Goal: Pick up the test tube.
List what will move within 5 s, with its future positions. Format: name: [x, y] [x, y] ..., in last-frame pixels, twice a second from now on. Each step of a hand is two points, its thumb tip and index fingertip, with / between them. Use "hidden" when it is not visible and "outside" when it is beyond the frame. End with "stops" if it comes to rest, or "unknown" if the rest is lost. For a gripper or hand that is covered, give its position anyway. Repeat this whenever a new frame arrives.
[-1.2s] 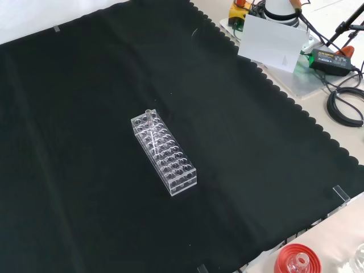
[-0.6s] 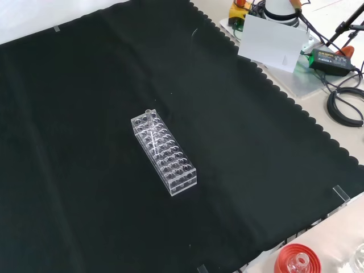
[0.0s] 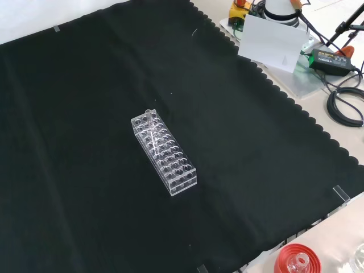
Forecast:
robot hand: outside outside outside [160, 19]/[112, 22] [157, 41]/[110, 49] [159, 62]/[114, 75] [161, 81]/[119, 95] [163, 94]/[122, 110] [163, 106]/[125, 122] [164, 108]/[129, 123] [165, 110]/[133, 125]

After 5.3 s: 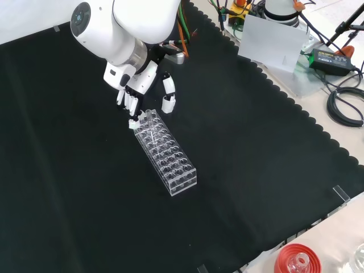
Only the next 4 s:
clear test tube: [153, 135] [153, 135] [154, 134] [155, 134] [154, 134] [153, 133] [151, 128] [145, 117] [137, 105]
robot hand: [166, 111]/[135, 126] [162, 113]/[143, 122] [161, 115]/[147, 122] [159, 116]/[151, 120] [157, 115]/[150, 120] [156, 114]/[148, 119] [153, 110]/[146, 115] [149, 101]/[142, 106] [145, 90]/[138, 95]

